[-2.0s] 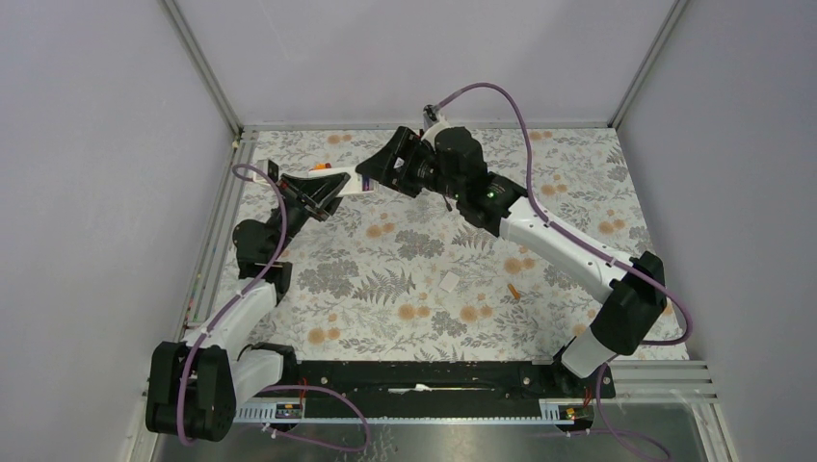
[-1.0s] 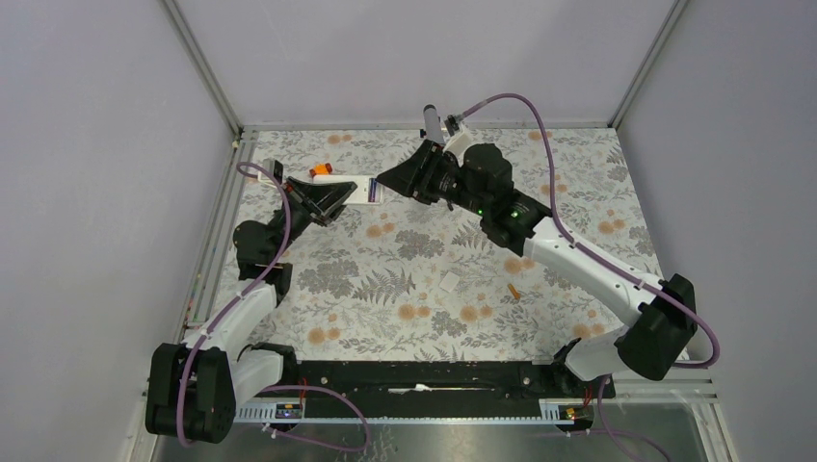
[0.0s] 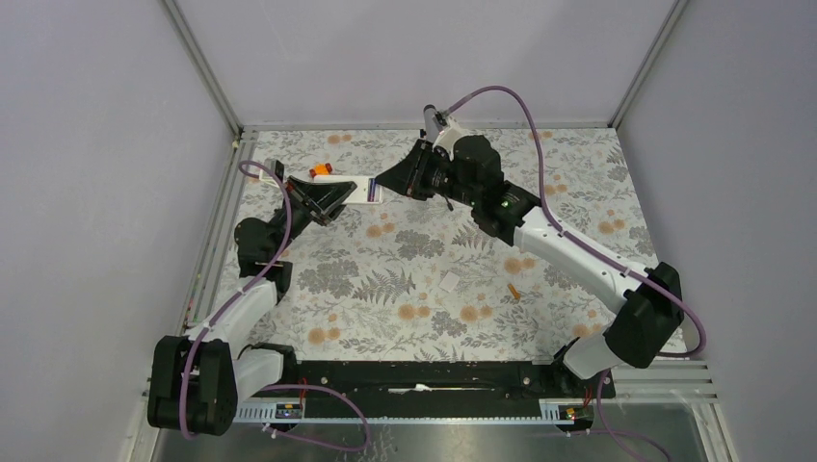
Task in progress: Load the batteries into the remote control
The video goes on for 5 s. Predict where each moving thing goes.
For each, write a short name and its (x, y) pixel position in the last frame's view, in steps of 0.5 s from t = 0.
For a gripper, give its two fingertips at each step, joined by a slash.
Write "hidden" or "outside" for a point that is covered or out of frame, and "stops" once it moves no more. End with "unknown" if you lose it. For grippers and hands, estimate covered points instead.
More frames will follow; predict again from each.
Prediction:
white remote control: (349, 189) (347, 185) (346, 182) (345, 183) (345, 185) (344, 187) (344, 188) (343, 189) (342, 183) (341, 176) (341, 174)
purple battery: (371, 190) (370, 186) (369, 183) (369, 184) (369, 188) (370, 190) (369, 191) (368, 191) (365, 184) (364, 177) (363, 174)
robot's left gripper: (357, 185)/(356, 183) (356, 181)/(354, 179) (355, 179)/(354, 177) (354, 177)/(352, 175) (353, 178)/(351, 178) (353, 182)/(352, 182) (351, 183)/(350, 183) (351, 184)/(350, 184) (350, 177)/(348, 177) (349, 169)/(347, 168) (350, 166)/(347, 164)
robot's right gripper: (377, 179)/(380, 180) (374, 175)/(378, 176) (373, 174)/(377, 174) (372, 171)/(380, 175) (363, 173)/(372, 184) (367, 173)/(376, 189) (370, 176)/(373, 184) (367, 176)/(369, 182) (363, 171)/(366, 175) (362, 166)/(365, 167) (361, 162)/(366, 163)

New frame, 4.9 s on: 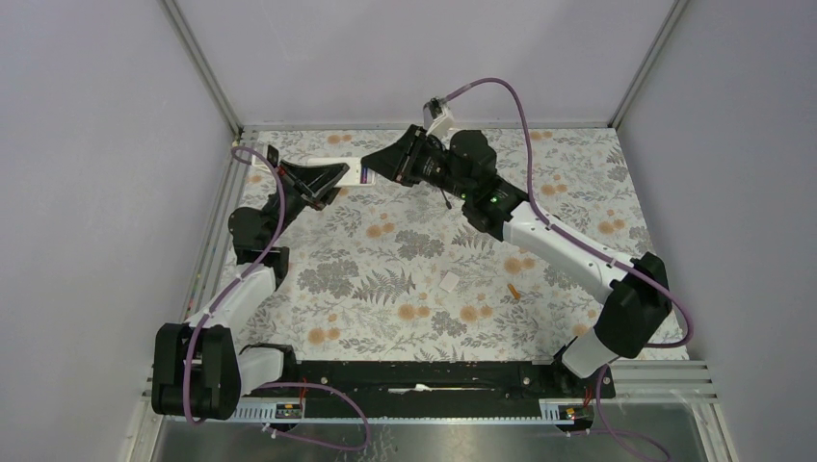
white remote control: (341, 172) (338, 184) (341, 194) (345, 199) (346, 204) (346, 204) (346, 205) (346, 205) (380, 222) (399, 228) (400, 230)
purple battery: (364, 172) (361, 187) (363, 201) (365, 206) (368, 211) (368, 211) (368, 211) (368, 211) (400, 231) (419, 237) (419, 239)
orange battery: (514, 291) (514, 291) (514, 291) (514, 291) (514, 291) (514, 291) (513, 294) (513, 294) hidden (425, 236) (421, 239)
robot's left gripper: (350, 166)/(347, 163) (343, 177)/(341, 176) (347, 190)/(347, 190) (350, 196)/(350, 195) (352, 201)/(352, 199) (352, 201)/(352, 199) (351, 199)/(351, 198) (351, 201)/(351, 200) (386, 221)/(387, 219) (408, 228)/(410, 226) (409, 229)/(411, 227)
robot's right gripper: (362, 162)/(365, 163) (355, 180)/(369, 188) (399, 178)/(420, 176) (460, 236)/(487, 237) (491, 278)/(519, 282) (503, 288)/(520, 292) (510, 292)/(516, 293) (512, 295)/(515, 296) (478, 256)/(480, 257) (427, 228)/(429, 230) (420, 233)/(421, 234)

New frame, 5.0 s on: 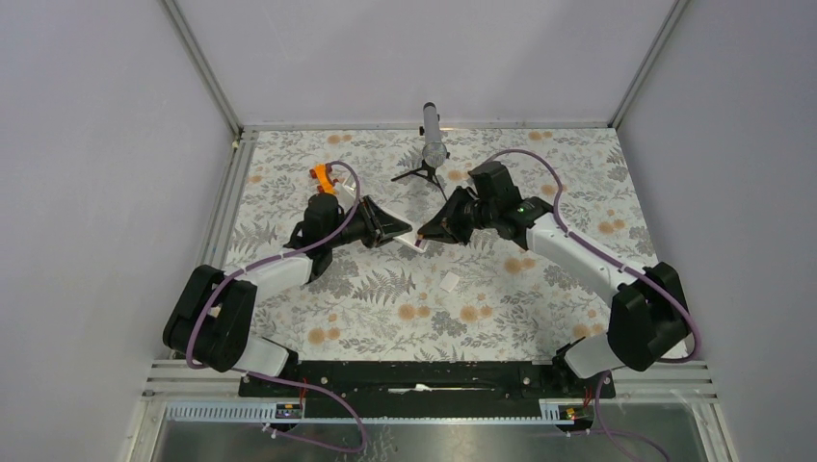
robot's right gripper: (420, 233)/(421, 234) (418, 239)/(419, 240) (417, 242)/(418, 244) stops

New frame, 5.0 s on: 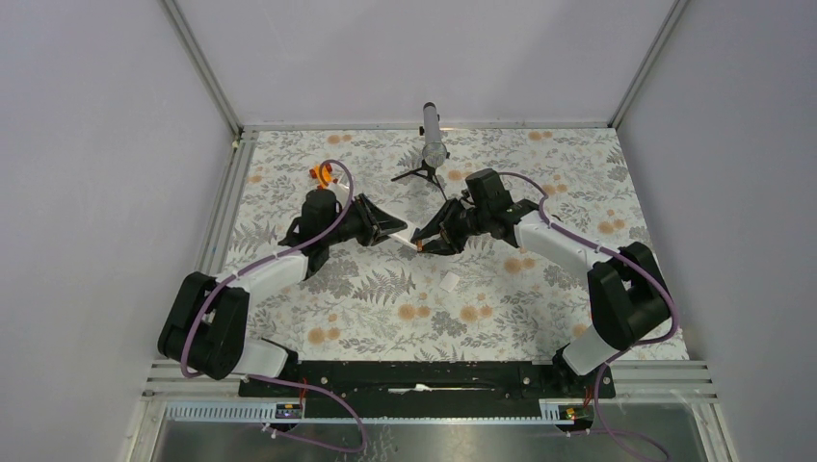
robot's right gripper: (411, 240)/(418, 249) (412, 237)/(419, 249) (411, 234)/(418, 244) (413, 237)/(417, 243) (411, 233)/(419, 245) (412, 231)/(420, 244) (416, 228)/(425, 242) (417, 207)/(436, 224) (418, 234)/(432, 237) (416, 247)/(428, 245) (414, 248)/(424, 246)

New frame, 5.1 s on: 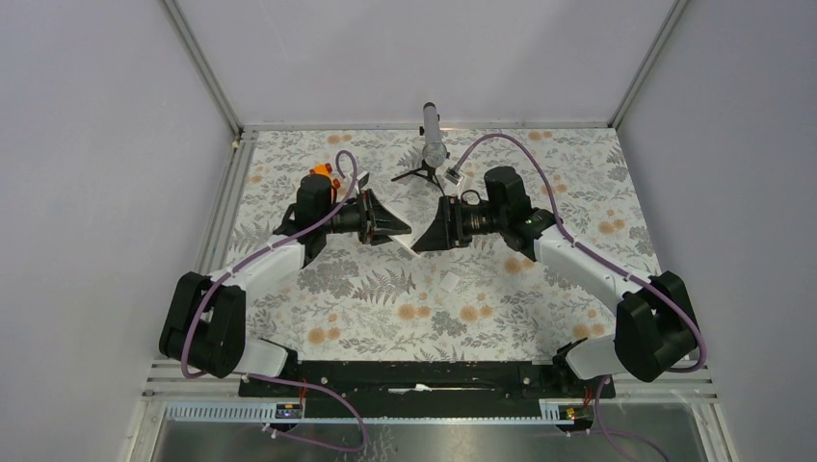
white remote control: (400, 232) (400, 234) (392, 230) (372, 222) (347, 218) (341, 217) (341, 217) (341, 218) (341, 220) (343, 222) (361, 231)
purple battery: hidden hidden (408, 242) (389, 233) (364, 225) (359, 223) (359, 223) (359, 225) (359, 226) (361, 228) (379, 240)
orange battery: hidden (418, 250) (411, 246) (393, 236) (369, 227) (364, 225) (364, 225) (364, 227) (364, 229) (366, 231) (383, 242)
robot's left gripper: (410, 232)/(411, 229) (409, 233)/(410, 230) (406, 234)/(407, 231) (372, 217)/(374, 215) (347, 215)/(349, 212) (346, 216)/(348, 213) (346, 215)/(348, 212) (346, 217)/(347, 214) (346, 219)/(348, 216) (347, 221)/(348, 218) (366, 231)/(368, 229)
robot's right gripper: (415, 248)/(424, 246) (417, 248)/(423, 248) (412, 246)/(424, 246) (433, 243)/(453, 235) (446, 288)/(464, 264) (442, 289)/(456, 267) (450, 295)/(462, 275) (447, 290)/(458, 274) (450, 291)/(460, 277) (449, 288)/(458, 275) (436, 275)/(445, 261)

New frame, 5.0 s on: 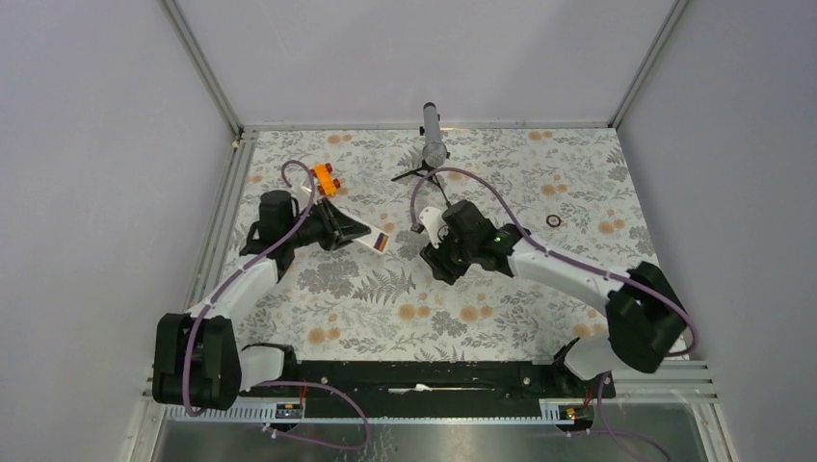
white remote control: (361, 231) (391, 242) (399, 248) (401, 249) (401, 249) (401, 249) (400, 248) (400, 247) (400, 245) stops
purple battery: (379, 240) (405, 254) (412, 259) hidden hidden hidden hidden hidden hidden hidden hidden
orange battery: (383, 243) (409, 258) (416, 263) hidden hidden hidden hidden hidden hidden hidden hidden
robot's left gripper: (367, 232)/(369, 229) (399, 239)/(402, 237) (405, 242)/(408, 242) (405, 243)/(408, 242) (405, 242)/(408, 242) (404, 242)/(407, 242) (402, 240)/(405, 240) (401, 242)/(404, 242) (403, 242)/(407, 242) (402, 241)/(406, 241) (400, 237)/(403, 236)
robot's right gripper: (436, 275)/(445, 261) (423, 276)/(431, 261) (417, 272)/(426, 257) (416, 269)/(425, 254) (414, 268)/(424, 254) (413, 268)/(423, 254) (412, 266)/(422, 252) (410, 267)/(420, 254) (411, 265)/(422, 252) stops

